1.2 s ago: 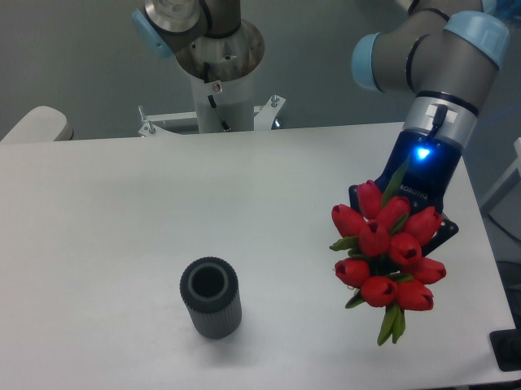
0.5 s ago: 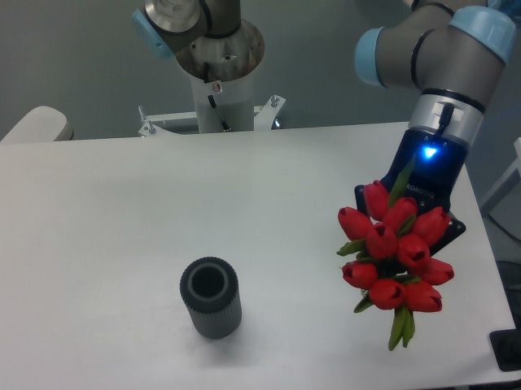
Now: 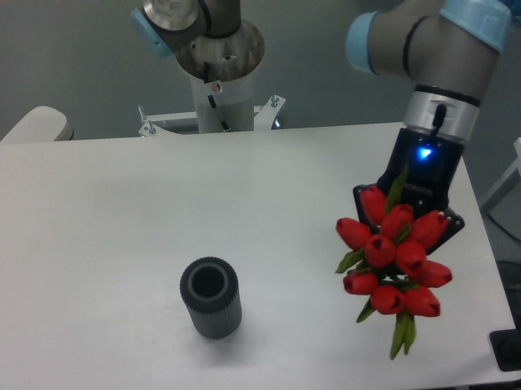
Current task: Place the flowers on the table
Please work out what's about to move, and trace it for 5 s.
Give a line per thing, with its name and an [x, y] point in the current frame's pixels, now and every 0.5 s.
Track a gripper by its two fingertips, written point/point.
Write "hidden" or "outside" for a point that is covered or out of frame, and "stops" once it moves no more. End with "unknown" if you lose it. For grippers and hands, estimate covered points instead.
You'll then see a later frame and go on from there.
red tulip bouquet: [395, 259] [376, 249] [354, 228] [343, 212] [339, 202] [331, 209] [323, 218] stops
gripper: [404, 286]/[384, 279] [393, 262]/[375, 256] [380, 229]/[367, 220] [351, 225]/[343, 215] [360, 206]/[353, 196] [352, 213]/[344, 203] [365, 230]/[342, 200] [371, 278]/[343, 245] [384, 306]/[342, 276] [417, 296]/[365, 266] [427, 288]/[375, 259]

